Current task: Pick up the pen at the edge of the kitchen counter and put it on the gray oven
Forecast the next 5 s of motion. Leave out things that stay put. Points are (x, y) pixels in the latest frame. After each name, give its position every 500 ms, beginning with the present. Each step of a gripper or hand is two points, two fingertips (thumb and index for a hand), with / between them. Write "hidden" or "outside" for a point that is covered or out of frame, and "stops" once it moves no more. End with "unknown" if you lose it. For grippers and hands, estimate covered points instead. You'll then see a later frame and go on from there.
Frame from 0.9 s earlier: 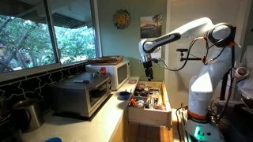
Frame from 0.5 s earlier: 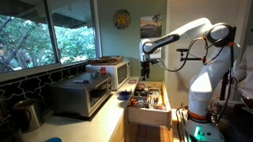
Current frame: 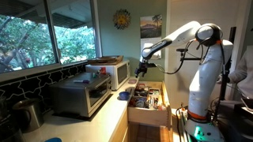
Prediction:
dark pen: (131, 92) (131, 92) (131, 92) (131, 92) (131, 92) (131, 92) (131, 92) (131, 91) (131, 88) (131, 80) (127, 75)
human hand: (219, 78)/(217, 81) (218, 79)/(217, 82) (219, 78)/(217, 81) (221, 74)/(219, 77) (223, 72)/(220, 75) (223, 72)/(220, 75) (223, 72)/(221, 75) (230, 61)/(227, 64) (239, 46)/(237, 49) (241, 42)/(243, 45) (238, 69)/(238, 73)
gripper: (142, 77)/(137, 78) (142, 77)/(136, 78) (141, 85)/(134, 85) (140, 87)/(132, 86) (136, 89)/(130, 89) (134, 91)/(130, 91) (132, 92)/(129, 91) (131, 92)/(130, 92) (132, 87)/(131, 87) (131, 79)/(130, 79) (126, 74)/(126, 74)

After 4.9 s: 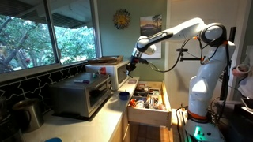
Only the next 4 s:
dark pen: (129, 76) (114, 69) (108, 68) (102, 68) (96, 71) (90, 75) (87, 77) stops
human hand: (238, 69)/(237, 73) (241, 69)/(242, 74) (244, 76)/(245, 81) (246, 81)/(248, 87) (248, 83)/(249, 89) (249, 85)/(250, 91) (249, 86)/(251, 91) (249, 84)/(250, 89) (249, 75)/(250, 80)
gripper: (128, 75)/(127, 75) (112, 67)/(111, 67) (104, 67)/(104, 67) (101, 68)/(100, 68) (94, 74)/(94, 74) (87, 75)/(86, 75) (86, 75)/(85, 75) (86, 75)/(85, 76) (88, 73)/(83, 74)

